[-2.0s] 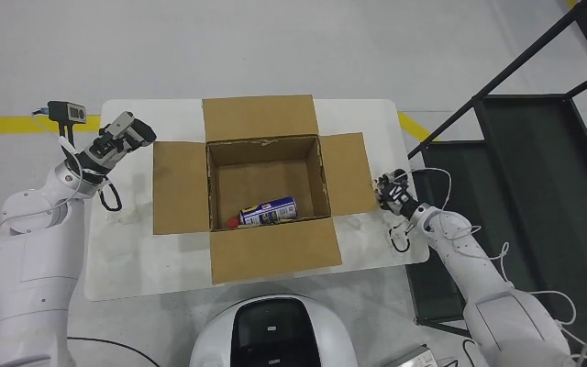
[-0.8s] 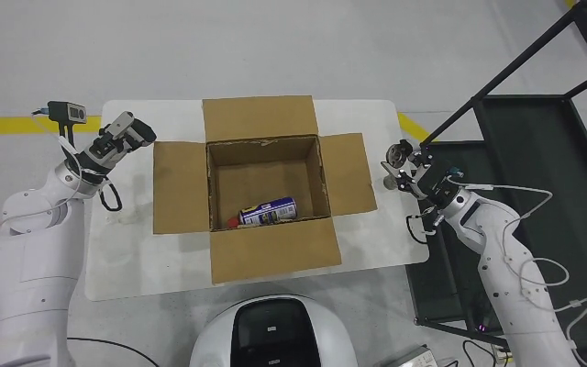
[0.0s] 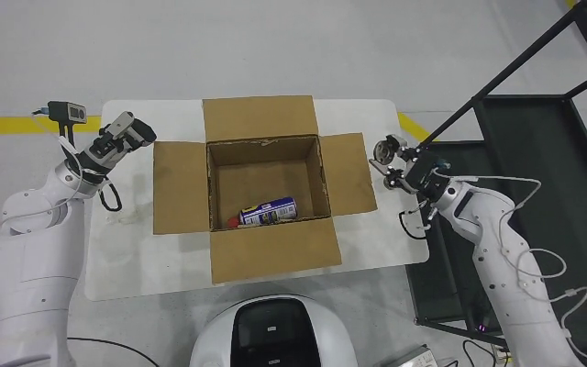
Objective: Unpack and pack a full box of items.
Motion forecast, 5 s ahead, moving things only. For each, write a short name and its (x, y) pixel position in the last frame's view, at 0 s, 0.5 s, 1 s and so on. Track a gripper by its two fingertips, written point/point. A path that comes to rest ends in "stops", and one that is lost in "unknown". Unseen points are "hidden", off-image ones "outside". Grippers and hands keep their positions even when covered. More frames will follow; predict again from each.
round metal flange: (383, 152) (316, 166) (260, 178) (256, 184) (255, 189) stops
short metal pipe: (395, 179) hidden hidden (395, 179) (395, 179) (395, 179) (395, 179) (395, 179) (395, 179) (395, 179) (396, 167)
robot's right gripper: (367, 161)/(380, 143) (291, 178)/(292, 157) (257, 191)/(255, 171) (254, 195)/(253, 176) (253, 201)/(244, 145) (326, 175)/(340, 117) (363, 173)/(389, 125) (392, 172)/(422, 136) (390, 185)/(421, 163) (381, 189)/(411, 170) (386, 177)/(395, 171)

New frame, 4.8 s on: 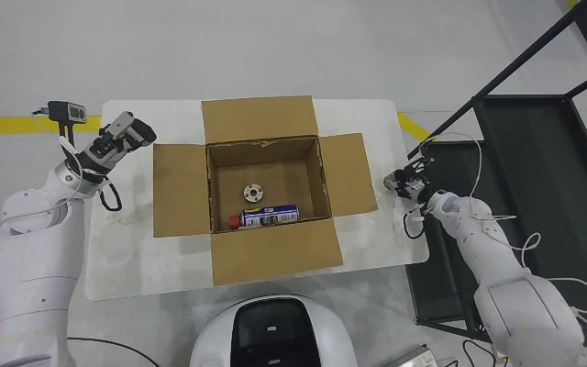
short metal pipe: (395, 179) (397, 149) (338, 158) (302, 166) (293, 175) (290, 191) stops
robot's left gripper: (152, 123)/(128, 116) (152, 123)/(128, 116) (152, 123)/(128, 116) (152, 123)/(128, 116) (152, 123)/(128, 116) (150, 131)/(130, 120) (159, 154)/(150, 139) (185, 139)/(165, 134) (237, 159)/(235, 157) (240, 160)/(246, 159) (225, 149)/(226, 144)
robot's right gripper: (382, 183)/(402, 170) (390, 150)/(399, 142) (340, 149)/(346, 133) (292, 177)/(295, 162) (285, 184)/(289, 170) (276, 202)/(284, 151) (327, 186)/(340, 143) (326, 186)/(340, 143) (393, 154)/(396, 154) (364, 175)/(367, 177) (338, 196)/(330, 185)

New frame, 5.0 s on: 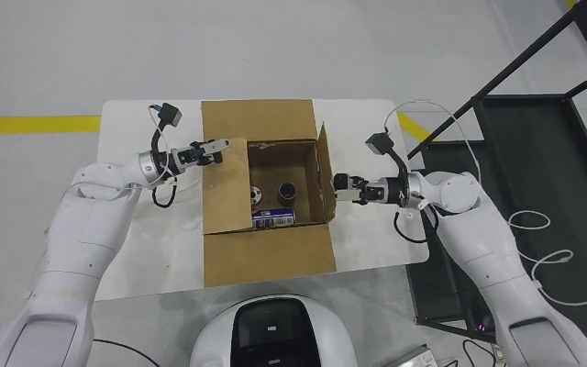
robot's left gripper: (225, 149)/(226, 144) (207, 141)/(204, 133) (186, 125)/(188, 124) (183, 122)/(188, 119) (197, 115)/(211, 111) (208, 121)/(221, 112) (208, 119)/(218, 104) (219, 120)/(218, 98) (221, 118)/(221, 106) (223, 126)/(224, 120) (235, 134)/(237, 132)
robot's right gripper: (338, 196)/(330, 185) (307, 193)/(312, 180) (346, 169)/(345, 171) (342, 179)/(342, 186) (331, 207)/(329, 228) (329, 221)/(323, 252) (346, 193)/(314, 234) (348, 177)/(314, 215) (350, 152)/(323, 185) (351, 157)/(328, 182) (347, 168)/(328, 182)

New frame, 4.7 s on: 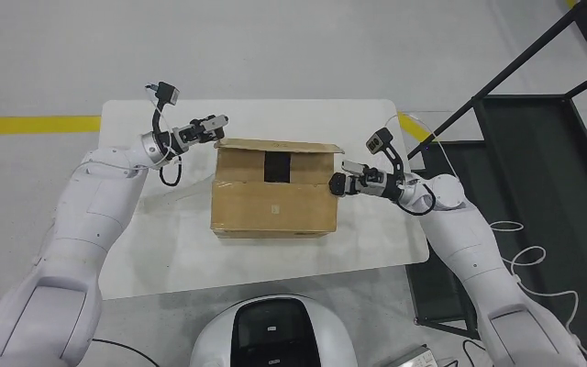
clear tape strip: (167, 197) (167, 197) (167, 197) (167, 197) (167, 197) (167, 197) (167, 197) (167, 197) (167, 197) (169, 193) (179, 185)
robot's left gripper: (226, 124)/(225, 120) (236, 138)/(240, 138) (237, 144)/(239, 144) (205, 124)/(195, 128) (205, 123)/(193, 125) (182, 167)/(165, 161) (176, 186)/(151, 180) (186, 208)/(163, 198) (186, 204)/(168, 188) (189, 197)/(167, 176) (185, 178)/(149, 170)
robot's right gripper: (346, 162)/(328, 182) (348, 172)/(328, 185) (332, 163)/(326, 182) (322, 164)/(323, 184) stops

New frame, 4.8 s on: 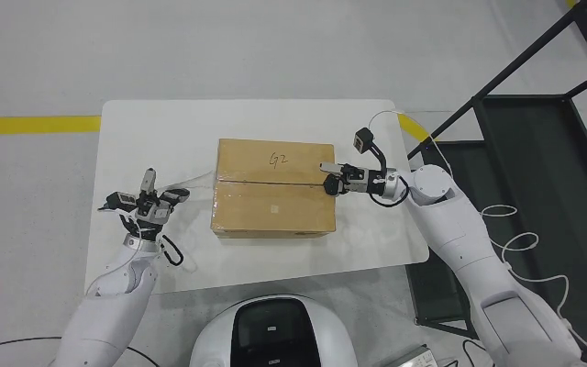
clear tape strip: (172, 189) (191, 178) (209, 170) (218, 172) (223, 172) (224, 172) (225, 171) (228, 173) stops
robot's left gripper: (182, 183)/(148, 171) (203, 167)/(174, 163) (229, 167)/(216, 167) (252, 179)/(252, 188) (255, 190)/(252, 201) (216, 182)/(175, 195) (212, 145)/(190, 142) (211, 153)/(195, 151) (227, 161)/(219, 159) (240, 164)/(241, 160) (257, 168)/(260, 167)
robot's right gripper: (322, 164)/(323, 184) (322, 164)/(323, 184) (322, 164)/(323, 184) (322, 164)/(323, 184) (322, 164)/(323, 184) (322, 164)/(323, 184) (322, 164)/(323, 184) (342, 168)/(333, 185) (376, 164)/(357, 181) (369, 170)/(351, 187) (362, 171)/(347, 189)

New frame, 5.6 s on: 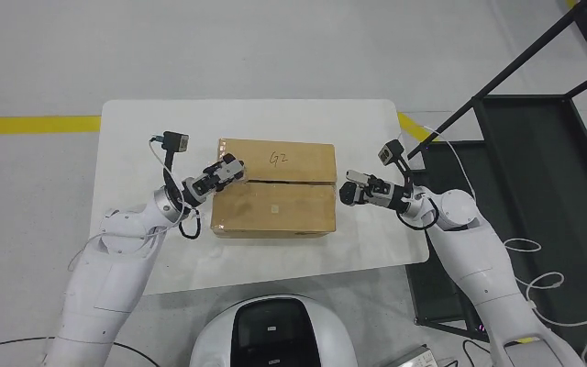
clear tape strip: (231, 172) (233, 158) (243, 162) (244, 162) (244, 162) (244, 162) (244, 163) (245, 167) (249, 172) (254, 174) (260, 176)
robot's left gripper: (243, 161)/(240, 165) (262, 149)/(256, 165) (216, 128)/(198, 146) (143, 130)/(124, 131) (106, 132)/(78, 119) (102, 132)/(73, 118) (101, 132)/(73, 118) (94, 138)/(65, 122) stops
robot's right gripper: (350, 172)/(338, 190) (347, 172)/(338, 190) (335, 173)/(330, 188) (307, 169)/(306, 174) (298, 166)/(291, 172) (262, 141)/(255, 160) (216, 134)/(231, 160) (195, 142)/(218, 170) (203, 146)/(231, 172) (223, 148)/(248, 177) (253, 142)/(273, 173)

